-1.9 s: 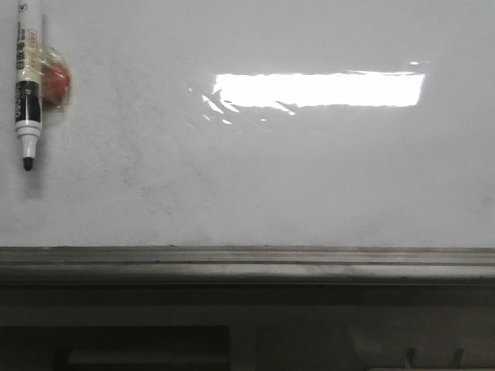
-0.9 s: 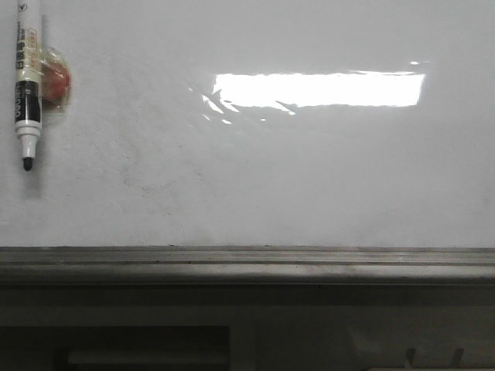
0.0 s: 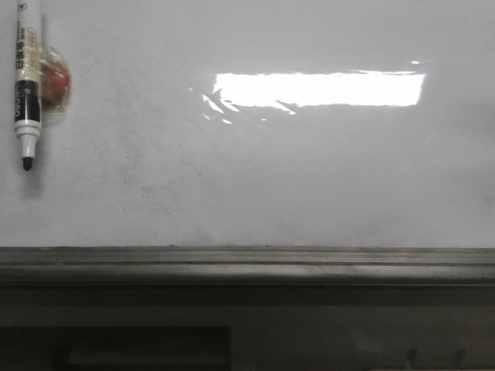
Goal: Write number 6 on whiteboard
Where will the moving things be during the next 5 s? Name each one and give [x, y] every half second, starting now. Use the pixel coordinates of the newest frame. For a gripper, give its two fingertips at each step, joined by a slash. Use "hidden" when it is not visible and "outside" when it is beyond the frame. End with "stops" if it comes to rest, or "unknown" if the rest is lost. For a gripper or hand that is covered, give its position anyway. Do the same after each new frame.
whiteboard marker with taped red magnet: [32, 79] [32, 79] [34, 79] [52, 62] [86, 40] [115, 49] [144, 57] [153, 54] [218, 27] [278, 4] [308, 32]
left gripper: outside outside [51, 110]/[17, 133] [55, 101]/[44, 100] [77, 83]/[64, 71] [98, 100]/[85, 87] [120, 117]/[107, 102] [109, 98]/[91, 87] [74, 6]/[37, 9] outside outside
right gripper: outside outside outside outside [411, 9]/[441, 54] [307, 5]/[328, 30] [203, 0]/[215, 6] [198, 0]/[207, 14] outside outside outside

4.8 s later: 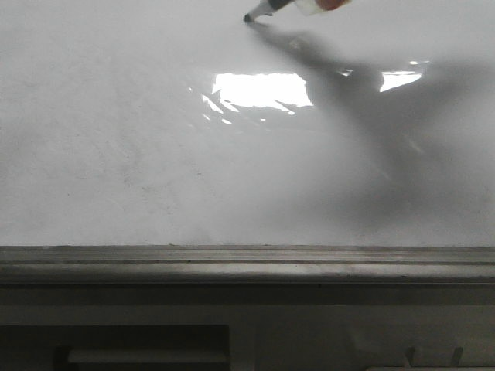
whiteboard marker with taped red magnet: [294, 3] [328, 75] [290, 21] [198, 11] [176, 27] [156, 36] [151, 35] [125, 39] [64, 50] [2, 62] [4, 65]
left gripper: outside outside outside outside [151, 8]/[142, 43] [156, 48]/[130, 60] [156, 58]/[128, 60] [152, 60]/[128, 56] outside outside outside
right gripper: outside [364, 43]/[388, 59] [354, 0]/[374, 4] outside outside outside outside outside outside outside outside

